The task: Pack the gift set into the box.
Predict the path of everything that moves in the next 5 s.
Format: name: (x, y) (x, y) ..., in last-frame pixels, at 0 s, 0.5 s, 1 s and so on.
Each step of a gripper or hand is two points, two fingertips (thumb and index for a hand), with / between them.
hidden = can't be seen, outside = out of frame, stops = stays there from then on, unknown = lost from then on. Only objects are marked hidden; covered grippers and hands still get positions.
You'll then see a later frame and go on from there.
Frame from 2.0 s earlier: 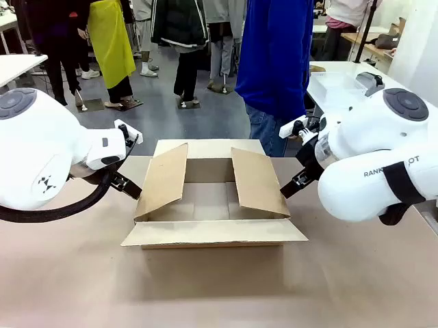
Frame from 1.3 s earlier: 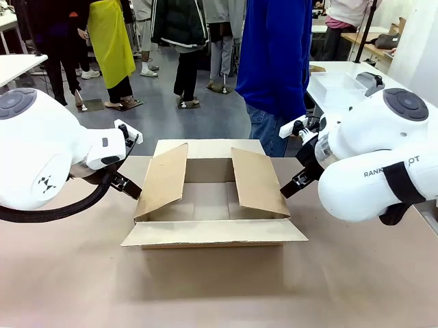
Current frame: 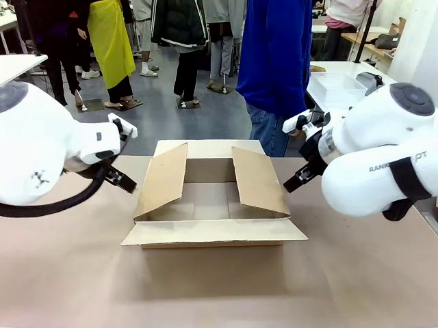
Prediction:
black and white pen: (352, 113) (352, 113) (352, 113) (352, 113) (348, 112) (339, 82) hidden hidden hidden hidden hidden
hand on the left: (302, 134)/(292, 136) (305, 130)/(289, 135) (309, 124)/(298, 128) (357, 106)/(364, 109) (353, 109)/(357, 113) (357, 74)/(355, 81) (353, 76)/(351, 83) outside outside outside outside
robot's left gripper: (133, 192)/(109, 177) (99, 147)/(72, 139) (1, 150)/(13, 167) outside outside (24, 143)/(32, 166) (144, 161)/(123, 172) (169, 175)/(140, 184) (180, 166)/(148, 172) (200, 165)/(163, 166) (202, 182)/(167, 182)
robot's right gripper: (308, 173)/(285, 188) (337, 152)/(313, 158) (421, 169)/(418, 142) outside outside (390, 159)/(374, 137) (296, 154)/(266, 142) (268, 179)/(236, 172) (270, 175)/(238, 169) stops

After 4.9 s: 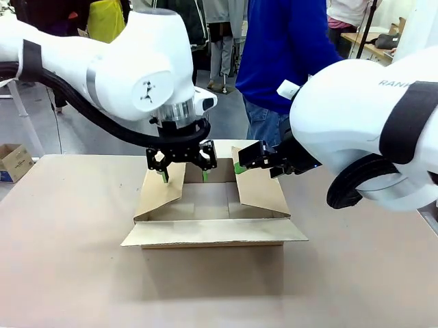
robot's left gripper: (205, 180)/(169, 180) (188, 183)/(153, 181) (183, 184)/(148, 181) (172, 164)/(136, 162) (149, 150)/(112, 151) (129, 156)/(92, 163) (121, 173)/(88, 188) stops
robot's right gripper: (270, 175)/(238, 169) (270, 175)/(238, 169) (270, 175)/(238, 169) (270, 175)/(238, 169) (270, 175)/(238, 169) (270, 175)/(238, 169) (270, 175)/(238, 169) (270, 175)/(238, 169) (263, 168)/(225, 169) (260, 157)/(221, 162) (255, 182)/(220, 188)

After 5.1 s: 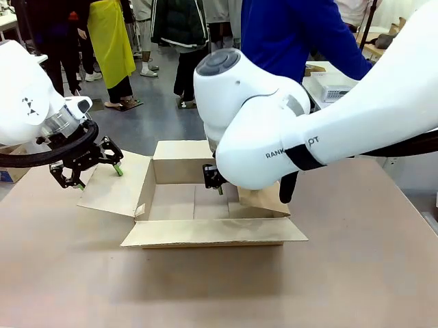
white plastic basket: (337, 88) (337, 88) (337, 88) (337, 88) (337, 88) (337, 87) (335, 83) (329, 87) (316, 95) (299, 103) (269, 109)
grey CAMPUS pencil case: hidden (348, 64) (335, 83) (335, 83) (335, 83) (335, 82) (333, 75) (329, 81) (321, 90) (305, 98) (277, 104)
white digital clock: (337, 93) (337, 93) (337, 93) (337, 93) (337, 93) (336, 92) (332, 90) (315, 89) (300, 96) (279, 104) (245, 107)
hand on the left: outside (355, 55)/(357, 63) (341, 76)/(340, 83) outside outside (340, 82)/(339, 89) (333, 72)/(338, 81) (308, 74)/(316, 87) (289, 83)/(297, 96) (268, 91)/(273, 103) (234, 93)/(233, 102)
hand on the right: outside outside outside outside outside outside (313, 62)/(322, 62) (317, 67)/(333, 68) (316, 74)/(333, 76) (309, 82)/(326, 87) (295, 90)/(308, 97)
robot's right gripper: (256, 184)/(222, 190) (259, 176)/(227, 180) (271, 162)/(238, 167) (284, 151)/(250, 153) (315, 159)/(280, 154) (334, 184)/(302, 170) stops

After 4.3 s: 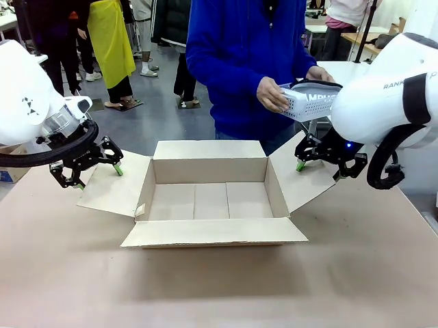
white plastic basket: (311, 101) (281, 107) (251, 113) (221, 119) (217, 163) (214, 191) (213, 194) stops
grey CAMPUS pencil case: (317, 96) (288, 102) (260, 108) (231, 113) (228, 159) (226, 188) (225, 192) (224, 196) stops
white digital clock: (293, 102) (259, 106) (224, 109) (190, 113) (183, 158) (178, 186) (178, 191) (177, 195) stops
black and white pen: hidden hidden hidden (202, 128) (196, 171) (192, 198) (192, 202) (192, 206) stops
hand on the left: (282, 90)/(289, 104) (248, 92)/(249, 103) (213, 94)/(209, 102) (179, 96)/(170, 100) (172, 137)/(160, 150) (168, 161)/(154, 179) outside outside outside outside (146, 139)/(140, 144)
hand on the right: (315, 79)/(333, 83) (301, 87)/(315, 93) (287, 95)/(297, 103) (272, 102)/(279, 113) (264, 142)/(275, 155) (260, 163)/(272, 177) (262, 157)/(272, 167) (264, 152)/(271, 156) (264, 151)/(271, 156) (264, 151)/(271, 156) (273, 142)/(270, 148)
robot's left gripper: (120, 174)/(88, 190) (120, 174)/(88, 190) (120, 174)/(88, 190) (120, 174)/(88, 190) (120, 174)/(88, 190) (120, 174)/(88, 190) (120, 174)/(88, 190) (98, 145)/(76, 171) (54, 151)/(58, 188) (47, 137)/(51, 174) (50, 143)/(53, 179)
robot's right gripper: (332, 182)/(299, 169) (332, 182)/(299, 169) (332, 182)/(299, 169) (332, 182)/(299, 169) (332, 182)/(299, 169) (332, 182)/(299, 169) (332, 182)/(299, 169) (357, 162)/(333, 136) (416, 201)/(414, 162) (419, 182)/(418, 143) (420, 185)/(418, 145)

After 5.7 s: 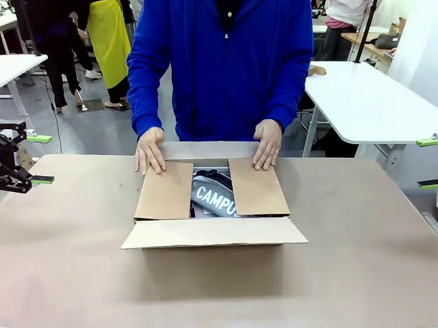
cardboard box: (214, 197) (214, 199) (214, 202) (214, 204) (215, 207) (211, 209) stops
hand on the left: (161, 141)/(164, 169) (142, 156)/(160, 178) (106, 184)/(146, 201) (112, 193)/(140, 213) (156, 180)/(137, 194) (185, 159)/(158, 164) (190, 156)/(164, 168) stops
hand on the right: (257, 137)/(255, 163) (264, 149)/(268, 167) (256, 161)/(277, 172) (250, 162)/(266, 168) (236, 165)/(251, 170) (246, 181)/(260, 197) (244, 167)/(260, 185) (242, 158)/(258, 177) stops
robot's left gripper: (50, 143)/(53, 179) (50, 143)/(53, 179) (50, 143)/(53, 179) (50, 143)/(52, 179) (50, 143)/(52, 179) (50, 143)/(52, 179) (50, 143)/(52, 179) (117, 149)/(120, 176) (152, 155)/(152, 178) (160, 140)/(165, 149) (174, 185)/(185, 168)
robot's right gripper: (419, 185)/(418, 145) (419, 185)/(418, 145) (419, 185)/(418, 145) (419, 185)/(418, 145) (419, 185)/(418, 145) (419, 185)/(418, 145) (419, 185)/(418, 145) (348, 192)/(342, 162) (326, 200)/(320, 176) (265, 201)/(263, 199) (240, 171)/(248, 189)

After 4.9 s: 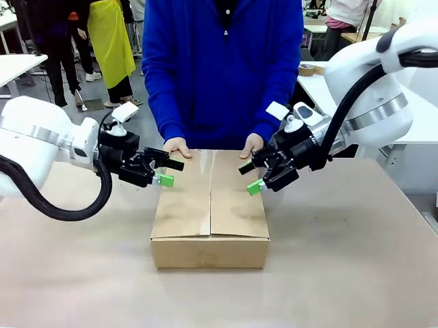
brown tape roll: (308, 70) (308, 70) (308, 70) (308, 70) (308, 70) (308, 70) (308, 70) (308, 70) (308, 70) (311, 75) (266, 100)
hand on the left: (191, 156)/(165, 171) (191, 157)/(165, 171) (190, 157)/(165, 171) (190, 158)/(164, 171) (188, 156)/(165, 168) (185, 151)/(167, 161) outside outside (250, 134)/(238, 135) (271, 112)/(265, 119) (254, 109)/(258, 117)
hand on the right: (242, 157)/(258, 174) (242, 157)/(258, 174) (242, 157)/(258, 173) (242, 158)/(258, 173) (243, 156)/(258, 169) (244, 151)/(256, 161) (258, 132)/(268, 139) (275, 111)/(283, 115) (298, 68)/(309, 67) (308, 71)/(319, 70) (264, 92)/(276, 98)
robot's left gripper: (173, 181)/(183, 165) (176, 183)/(185, 166) (182, 199)/(188, 173) (187, 207)/(192, 183) stops
robot's right gripper: (241, 177)/(248, 193) (239, 172)/(246, 191) (233, 172)/(237, 192) (231, 182)/(235, 202) stops

